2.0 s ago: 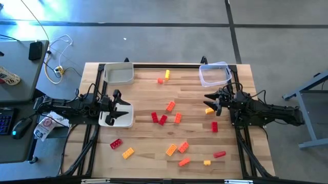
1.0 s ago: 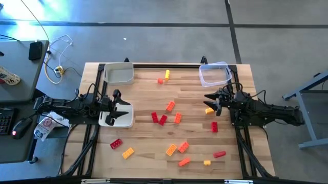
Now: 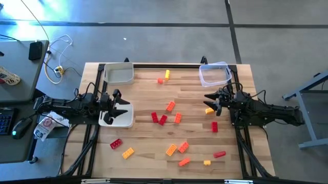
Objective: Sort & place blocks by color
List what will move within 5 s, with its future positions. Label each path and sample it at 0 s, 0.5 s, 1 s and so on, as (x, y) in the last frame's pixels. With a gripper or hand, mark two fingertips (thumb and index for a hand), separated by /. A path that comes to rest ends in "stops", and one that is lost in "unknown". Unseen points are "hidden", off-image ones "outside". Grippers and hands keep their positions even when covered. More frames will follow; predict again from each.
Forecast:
robot's left gripper: (130, 104)/(128, 111) (129, 101)/(127, 108) (128, 92)/(127, 98) (129, 100)/(130, 105) (125, 121)/(126, 126) (117, 132)/(118, 137) (115, 137)/(117, 141) (115, 139)/(118, 144) (113, 142)/(116, 148) stops

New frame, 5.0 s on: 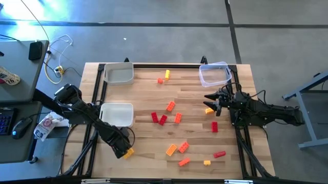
red brick: hidden hidden (120, 136) (124, 116) stops
robot's left gripper: (115, 143)/(117, 147) (116, 143)/(117, 146) (121, 136)/(122, 140) (125, 115)/(126, 119) (122, 112)/(124, 115) (121, 116)/(123, 119) (120, 115)/(123, 121) (121, 113)/(123, 119) (125, 104)/(127, 110) (135, 98)/(138, 104) (137, 98)/(139, 103)
robot's right gripper: (203, 102)/(204, 97) (203, 102)/(204, 97) (203, 102)/(204, 97) (203, 102)/(204, 97) (203, 102)/(204, 96) (204, 98)/(205, 93) (204, 98)/(205, 93) (207, 96)/(209, 90) (206, 99)/(209, 93) (205, 105)/(207, 99) (206, 109)/(207, 102)

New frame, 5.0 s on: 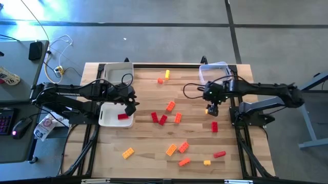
yellow brick: (211, 110) (211, 110) (211, 110) hidden hidden hidden hidden hidden (211, 76) stops
human hand: outside outside outside outside outside outside outside outside outside (129, 182)/(130, 175) (131, 178)/(134, 170)
robot's left gripper: (137, 98)/(139, 103) (137, 98)/(139, 103) (137, 97)/(139, 103) (137, 97)/(139, 102) (141, 92)/(144, 98) (145, 85)/(147, 92) (149, 79)/(152, 86) (151, 72)/(153, 79) (153, 72)/(155, 79) (159, 73)/(160, 80) (161, 74)/(161, 81)
robot's right gripper: (206, 109)/(207, 102) (207, 114)/(207, 107) (209, 114)/(209, 107) (210, 112)/(210, 110) (203, 105)/(203, 103) (200, 80)/(201, 78) (208, 69)/(210, 67) (209, 71)/(210, 70) (209, 75)/(211, 74) (207, 75)/(210, 73) (206, 77)/(211, 74)

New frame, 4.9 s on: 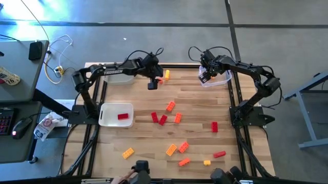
small orange brick: (160, 81) (160, 81) (160, 81) (160, 81) (160, 81) (160, 82) (160, 82) (158, 81) (150, 73) hidden hidden
human hand: (131, 179)/(134, 170) (132, 176)/(135, 167) (133, 174)/(137, 165) (131, 171)/(135, 163) (135, 171)/(139, 164) (135, 172)/(139, 164) (135, 173)/(138, 167) (131, 177)/(135, 171) (118, 181)/(116, 177) outside outside
robot's left gripper: (161, 74)/(161, 81) (161, 76)/(160, 82) (162, 72)/(162, 78) (160, 72)/(159, 78) (161, 77)/(160, 83) (160, 79)/(159, 85) (160, 82)/(160, 83) (158, 81)/(158, 83) (149, 72)/(149, 74) (135, 74)/(136, 76) (125, 67)/(127, 68)
robot's right gripper: (206, 77)/(211, 74) (206, 79)/(211, 76) (206, 79)/(211, 77) (206, 80)/(211, 77) (206, 80)/(211, 77) (206, 80)/(211, 77) (207, 81)/(212, 78) (210, 78)/(215, 76) (208, 89)/(213, 87) (209, 100)/(214, 96) (213, 108)/(218, 104)

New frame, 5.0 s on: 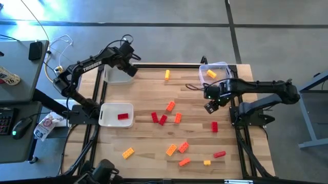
red brick: (215, 127) (215, 127) (215, 127) (215, 127) hidden hidden (215, 127) (213, 128) (213, 127) (208, 121) (196, 112)
robot's left gripper: (125, 67)/(127, 68) (123, 66)/(126, 68) (126, 72)/(128, 73) (123, 72)/(127, 74) (127, 72)/(131, 74) (130, 70)/(134, 73) (132, 71)/(135, 74) (132, 71)/(136, 74) (132, 70)/(136, 74) (139, 71)/(142, 74) (149, 75)/(150, 80)
robot's right gripper: (213, 108)/(218, 104) (219, 112)/(225, 109) (220, 116)/(227, 114) (219, 123)/(225, 122) (216, 123)/(223, 121) (215, 124)/(221, 121) (212, 125)/(217, 124) (209, 128)/(215, 128) (211, 127)/(215, 127) (205, 121)/(208, 121) (194, 113)/(196, 112)

